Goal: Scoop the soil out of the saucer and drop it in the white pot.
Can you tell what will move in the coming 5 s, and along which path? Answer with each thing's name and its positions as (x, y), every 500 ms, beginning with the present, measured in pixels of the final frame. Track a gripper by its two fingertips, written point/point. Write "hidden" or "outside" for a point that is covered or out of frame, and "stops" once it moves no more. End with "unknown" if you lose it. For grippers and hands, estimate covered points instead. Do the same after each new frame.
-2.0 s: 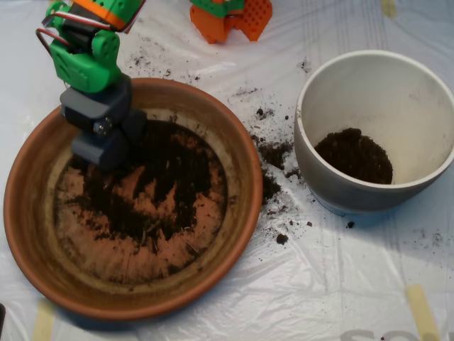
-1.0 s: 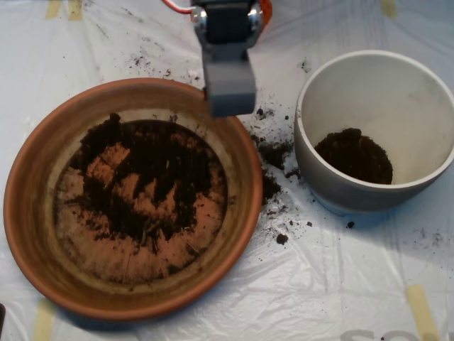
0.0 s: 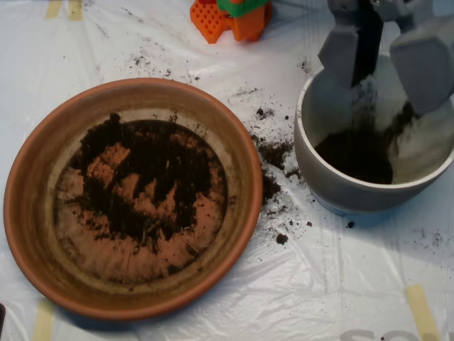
gripper: (407, 89)/(362, 88) (399, 86)/(334, 83) (311, 101)/(272, 86) (190, 135)/(193, 102) (174, 156)/(181, 108) (186, 167)/(185, 117) (185, 180)/(185, 139) (190, 189)/(187, 150) (192, 194)/(190, 175) (193, 190)/(191, 177) (193, 178)/(192, 178)

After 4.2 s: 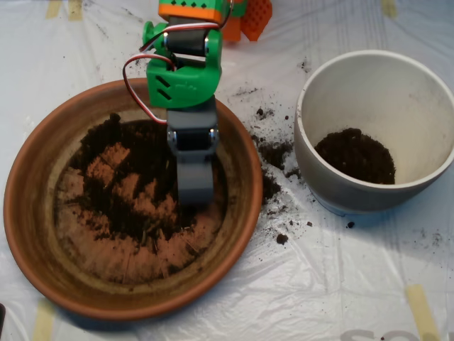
gripper: (192, 193)/(190, 175) (191, 188)/(191, 184) (197, 173)/(197, 173) (257, 131)/(257, 131) (373, 99)/(365, 98) (363, 105)/(314, 93) (311, 112)/(279, 96) (204, 153)/(197, 126) (186, 166)/(186, 139) (162, 173)/(171, 147) (160, 178)/(162, 172)

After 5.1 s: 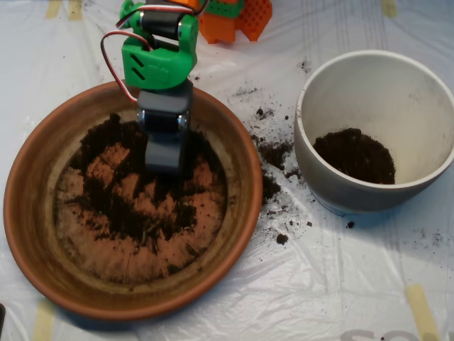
gripper: (161, 176)/(162, 175) (176, 161)/(176, 161) (256, 113)/(256, 113) (349, 103)/(349, 103) (380, 104)/(333, 100) (359, 98)/(317, 94) (206, 138)/(203, 121) (165, 156)/(180, 121) (152, 162)/(179, 110) (145, 172)/(174, 113) (146, 177)/(166, 113)

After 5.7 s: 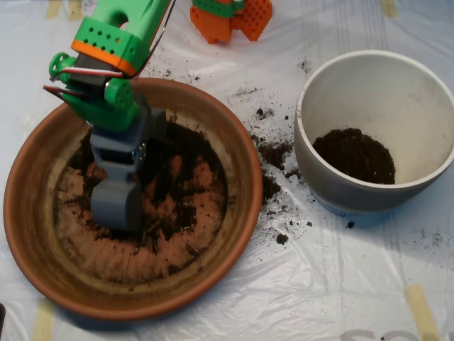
gripper: (134, 176)/(151, 115) (136, 171)/(147, 131) (146, 158)/(147, 154) (166, 153)/(166, 153) (225, 130)/(225, 130) (365, 89)/(365, 89) (383, 93)/(330, 86) (355, 94)/(302, 82) (199, 144)/(200, 105) (183, 172)/(197, 111) (164, 183)/(185, 113)

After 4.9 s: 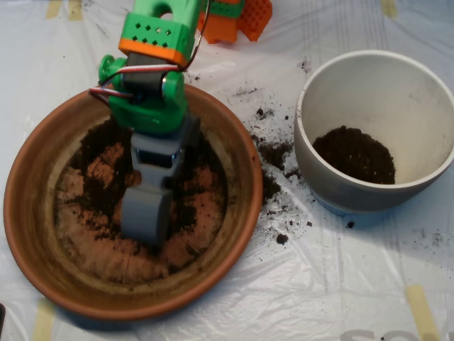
gripper: (168, 181)/(189, 113) (162, 190)/(177, 132) (159, 183)/(168, 134) (162, 165)/(165, 140) (168, 160)/(168, 160) (206, 141)/(206, 140) (314, 88)/(313, 88) (390, 87)/(336, 79) (365, 91)/(308, 75) (250, 95)/(231, 73) (150, 150)/(173, 113)

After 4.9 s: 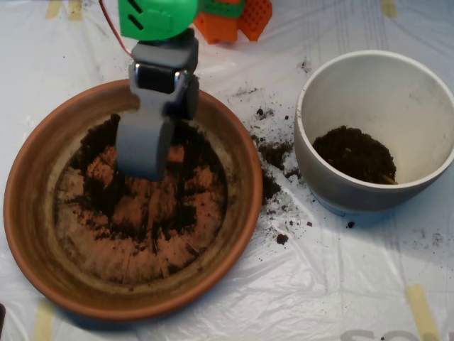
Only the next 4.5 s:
gripper: (160, 143)/(179, 107) (126, 163)/(160, 123) (117, 173)/(151, 127) (101, 177)/(131, 136) (109, 169)/(128, 141) (140, 161)/(140, 161) (197, 143)/(197, 143) (266, 103)/(266, 103) (377, 84)/(372, 83) (376, 88)/(318, 82)

